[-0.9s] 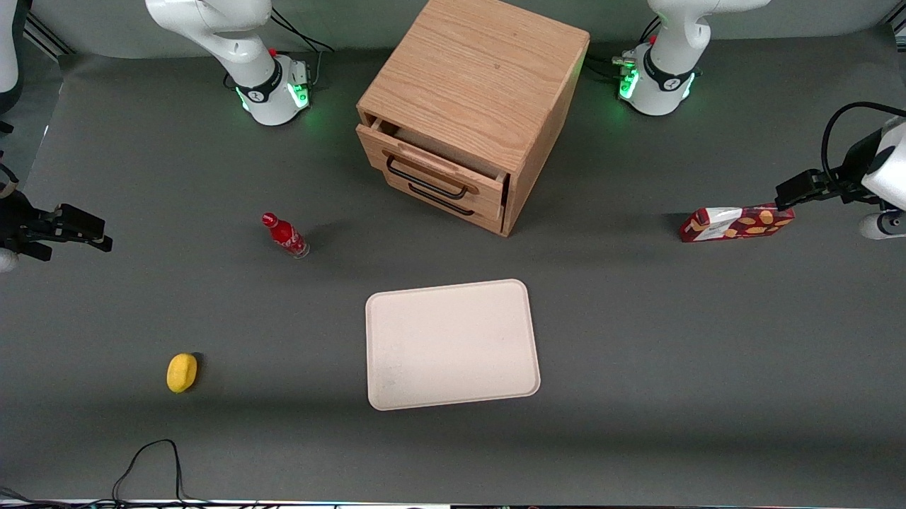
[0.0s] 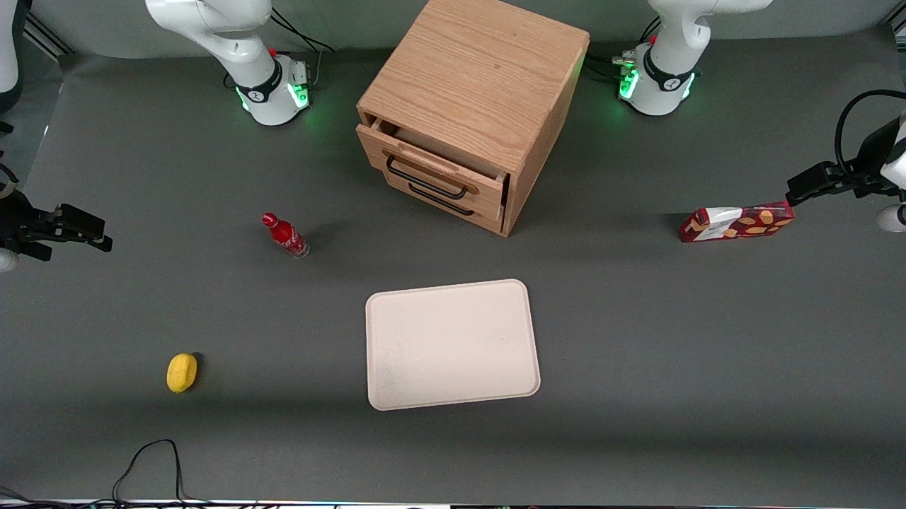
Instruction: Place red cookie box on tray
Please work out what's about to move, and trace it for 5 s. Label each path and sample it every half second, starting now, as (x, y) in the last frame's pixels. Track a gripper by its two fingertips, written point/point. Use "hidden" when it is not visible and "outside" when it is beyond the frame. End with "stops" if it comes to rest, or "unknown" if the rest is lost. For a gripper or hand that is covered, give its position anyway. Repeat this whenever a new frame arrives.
gripper: (790, 201)/(852, 192) (790, 199)/(854, 196) (823, 175)/(892, 192) (839, 138)/(897, 172) (852, 117)/(896, 159) (824, 140)/(860, 181) (766, 180)/(792, 217) (750, 195)/(770, 230) (736, 203)/(753, 236) (736, 208)/(748, 234) (740, 221)/(741, 223)

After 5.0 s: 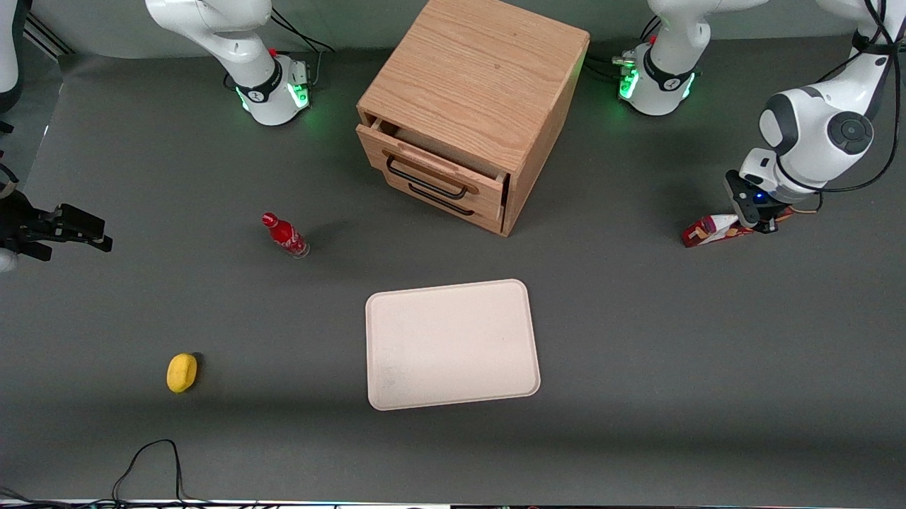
red cookie box: (736, 225) (761, 219) (772, 221) (783, 223) (675, 248) (561, 299) (530, 319) (523, 324) (517, 330) stops
gripper: (740, 221)/(741, 223) (778, 209)/(779, 212) (856, 173)/(859, 177) (842, 194)/(846, 198) (669, 224)/(674, 226) (543, 298)/(547, 298) (519, 326)/(522, 326) (513, 330)/(516, 330) (503, 332)/(525, 329) (547, 321)/(595, 318) (670, 267)/(726, 265)

